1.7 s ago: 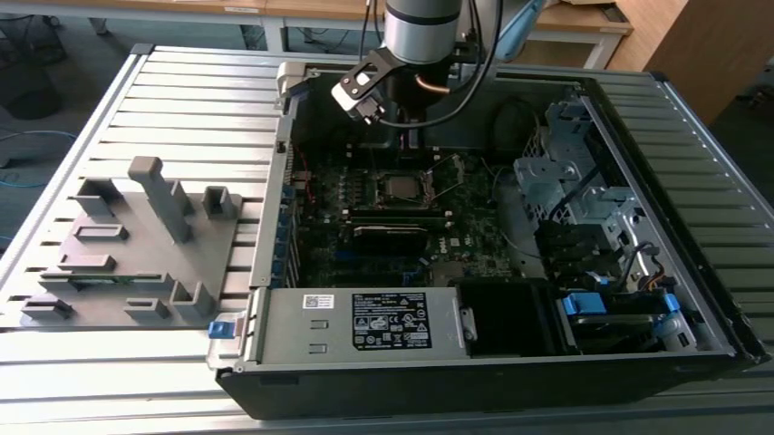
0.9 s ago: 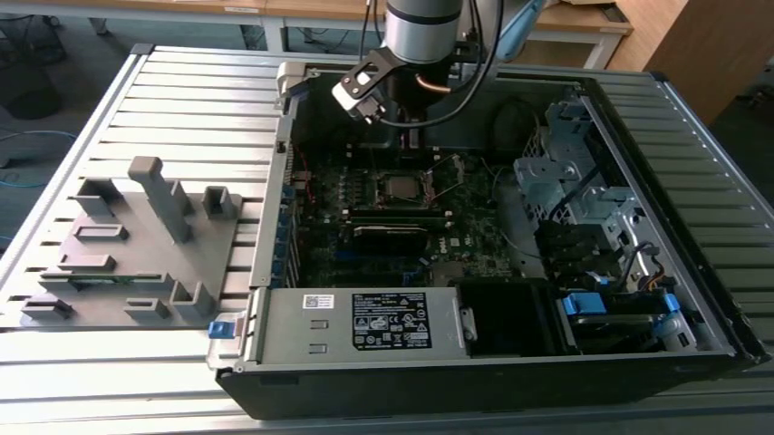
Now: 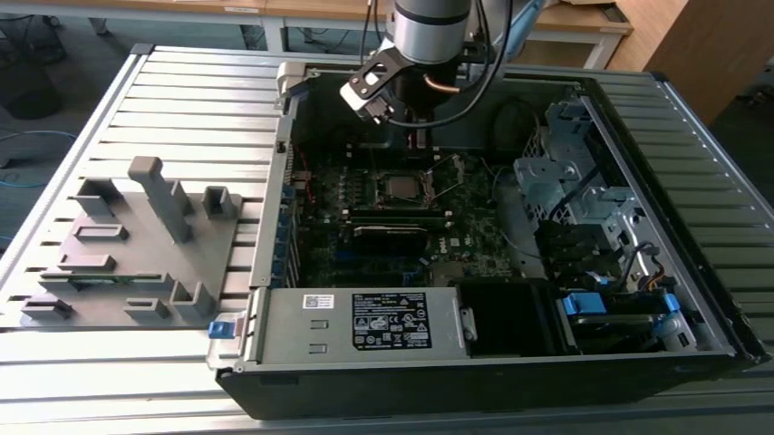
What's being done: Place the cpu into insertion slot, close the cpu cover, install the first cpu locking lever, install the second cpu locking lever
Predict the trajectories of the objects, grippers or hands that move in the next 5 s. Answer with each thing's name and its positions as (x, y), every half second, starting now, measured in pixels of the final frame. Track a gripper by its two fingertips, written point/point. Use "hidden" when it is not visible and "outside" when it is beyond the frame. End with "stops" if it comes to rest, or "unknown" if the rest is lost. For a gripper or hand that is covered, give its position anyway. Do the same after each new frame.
gripper: (412, 166)/(412, 166) (416, 166)/(416, 166) (417, 165)/(417, 165) (417, 164)/(417, 164) (422, 164)/(422, 164) (429, 164)/(429, 164) (434, 164)/(434, 164) stops

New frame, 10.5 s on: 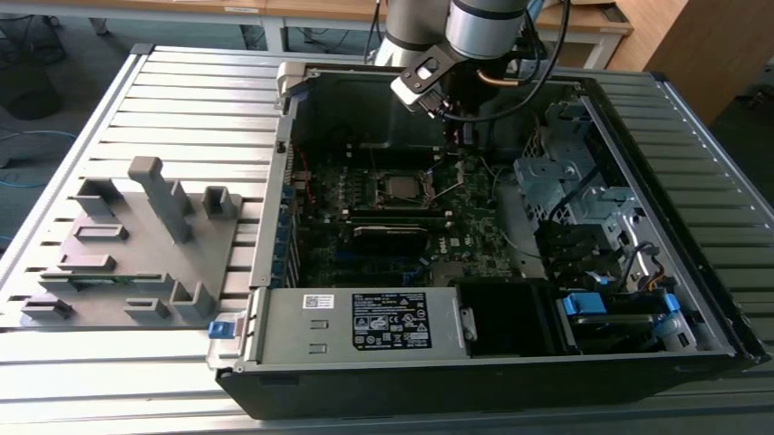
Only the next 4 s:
gripper: (450, 162)/(450, 162) (452, 162)/(452, 162) (457, 162)/(457, 162) (464, 162)/(464, 162) (471, 162)/(471, 162) (475, 162)/(475, 162) stops

